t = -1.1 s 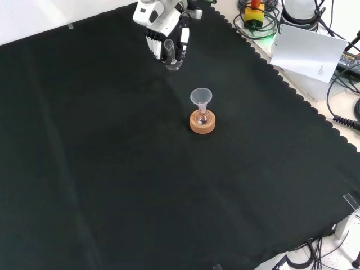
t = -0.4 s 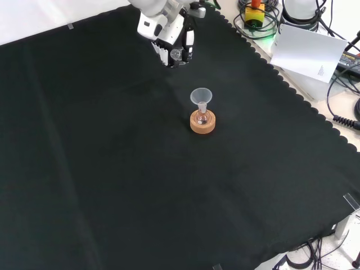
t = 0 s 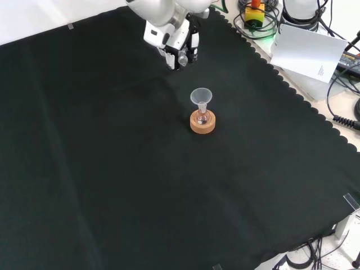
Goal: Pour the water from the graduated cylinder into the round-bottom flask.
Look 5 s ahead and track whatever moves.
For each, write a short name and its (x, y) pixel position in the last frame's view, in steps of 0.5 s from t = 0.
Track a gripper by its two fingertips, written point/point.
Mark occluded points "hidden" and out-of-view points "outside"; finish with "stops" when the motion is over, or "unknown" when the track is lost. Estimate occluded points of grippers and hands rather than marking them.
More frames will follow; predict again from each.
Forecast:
clear graduated cylinder: (181, 57) (190, 59) (191, 61) (192, 63) (193, 65) stops
robot gripper: (175, 65)/(188, 61) (184, 67)/(196, 62) (185, 70)/(197, 65) stops

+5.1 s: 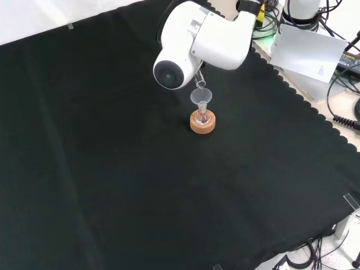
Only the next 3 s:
clear graduated cylinder: (194, 66) (194, 66) (194, 66) (193, 65) (193, 66) (192, 62) (191, 58)

